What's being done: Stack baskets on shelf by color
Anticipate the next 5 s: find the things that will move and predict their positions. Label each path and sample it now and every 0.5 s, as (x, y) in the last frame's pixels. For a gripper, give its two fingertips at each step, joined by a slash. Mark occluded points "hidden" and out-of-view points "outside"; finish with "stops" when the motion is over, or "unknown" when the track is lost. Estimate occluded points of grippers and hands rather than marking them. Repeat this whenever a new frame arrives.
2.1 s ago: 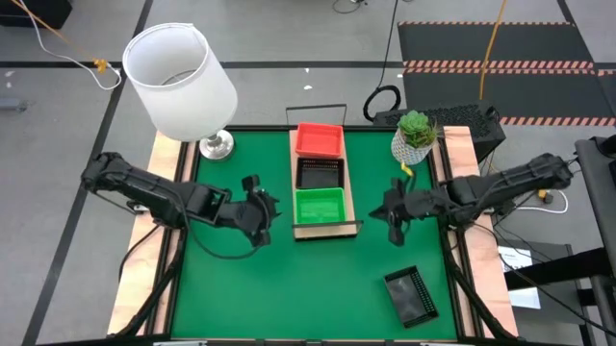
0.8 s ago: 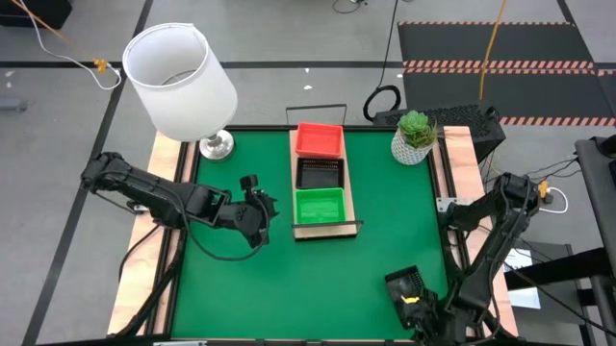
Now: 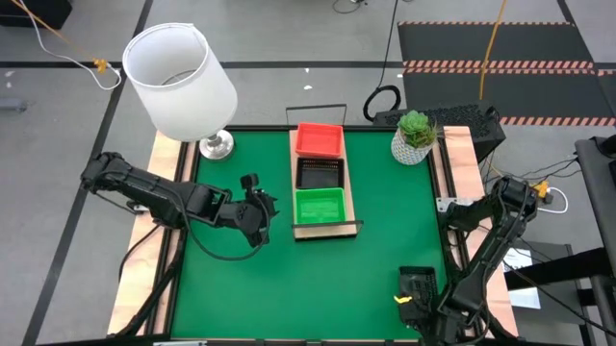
black plastic basket: (419, 295) (403, 252) (388, 209) (369, 172) (339, 164) (321, 159) (321, 162) (320, 167) (310, 162) (314, 169) (319, 167)
robot's right gripper: (409, 322)/(409, 321) (411, 281)/(411, 281) (402, 230)/(402, 230) (382, 195)/(382, 195) (354, 178)/(354, 178) (345, 172)/(345, 172) (342, 176)/(342, 176) (342, 178)/(342, 178) (329, 176)/(328, 175) (335, 180)/(334, 179) (340, 179)/(339, 179)

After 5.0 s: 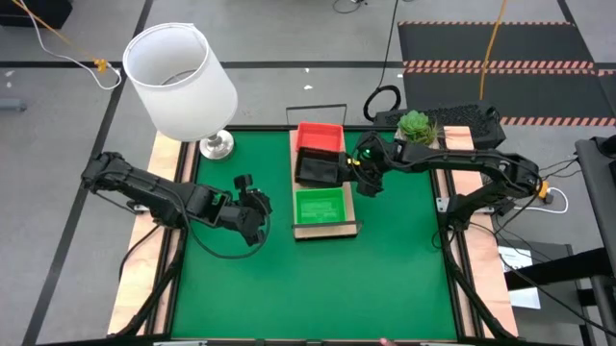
robot's left gripper: (270, 200)/(272, 210) (270, 200)/(272, 210) (270, 200)/(272, 210) (269, 199)/(272, 210) (272, 186)/(275, 196) (280, 170)/(283, 179) (290, 172)/(292, 181) (293, 177)/(294, 186) (287, 174)/(289, 183) (274, 192)/(276, 201) (262, 206)/(263, 207)
robot's right gripper: (340, 179)/(339, 179) (339, 181)/(338, 180) (339, 180)/(337, 179) (346, 181)/(340, 176) (345, 181)/(343, 174) (345, 175)/(346, 173) (343, 172)/(343, 172) (341, 172)/(341, 172) (347, 170)/(347, 170) (353, 183)/(353, 183) (363, 200)/(363, 200)

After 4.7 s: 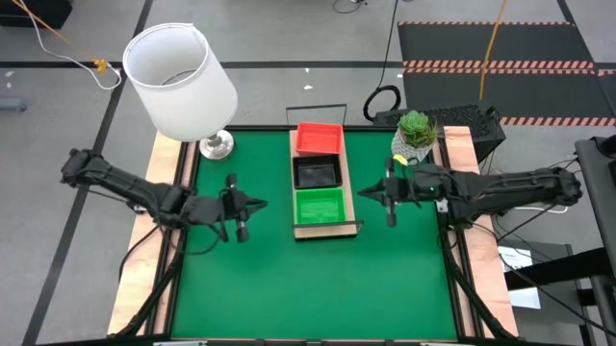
robot's left gripper: (268, 201)/(269, 204) (258, 208)/(258, 208) (252, 212)/(252, 212) (252, 213)/(252, 213) (252, 213)/(252, 213) (252, 214)/(252, 214) (250, 218)/(250, 219) (240, 218)/(240, 218) (237, 216)/(237, 217) (239, 210)/(239, 211) (240, 208)/(240, 211)
robot's right gripper: (358, 192)/(358, 192) (365, 203)/(365, 203) (369, 205)/(369, 205) (373, 205)/(373, 205) (383, 199)/(383, 199) stops

